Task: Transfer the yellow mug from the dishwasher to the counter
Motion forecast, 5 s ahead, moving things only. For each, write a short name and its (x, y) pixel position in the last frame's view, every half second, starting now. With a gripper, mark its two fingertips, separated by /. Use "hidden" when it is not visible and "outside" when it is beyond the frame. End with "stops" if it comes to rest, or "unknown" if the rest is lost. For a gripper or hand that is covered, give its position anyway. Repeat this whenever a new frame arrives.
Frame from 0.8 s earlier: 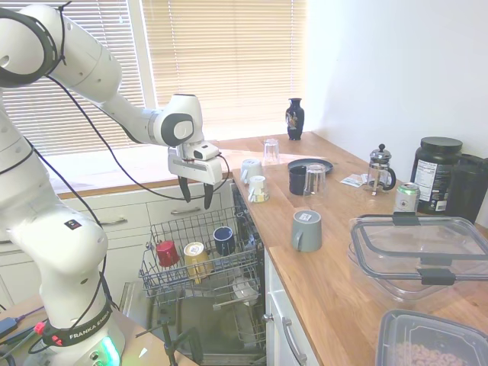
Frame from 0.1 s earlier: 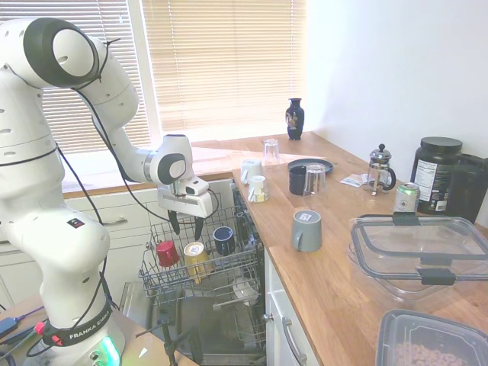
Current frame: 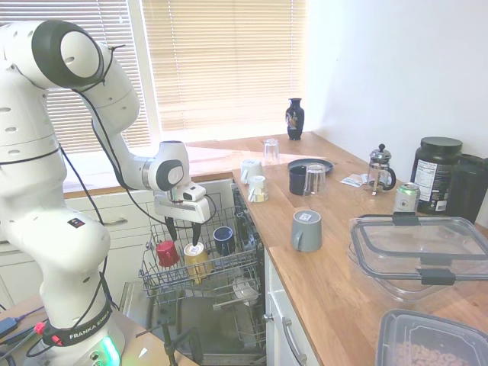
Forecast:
gripper: (196, 243)/(177, 238) (191, 256)/(171, 254) (198, 262)/(178, 261) (205, 265)/(185, 264) (207, 271)/(188, 271) (209, 274)/(190, 274) (207, 271)/(188, 272) (205, 270)/(187, 271) (205, 273)/(195, 273) (204, 273)/(201, 273) (206, 271)/(203, 272)

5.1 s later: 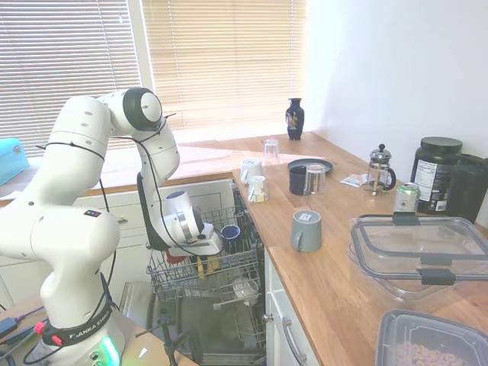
yellow mug: (206, 258) (205, 253) (199, 239) (202, 215) (211, 195) (228, 189) (244, 193) (257, 196) (269, 199) (276, 200) (280, 199)
gripper: (205, 270)/(203, 271) (202, 263)/(200, 263) (196, 247)/(195, 247) (195, 222)/(193, 223) (208, 199)/(206, 199) (222, 198)/(221, 198) (234, 201)/(232, 200) (249, 202)/(248, 202) (262, 208)/(260, 207) (272, 206)/(270, 206) (271, 206)/(270, 206)

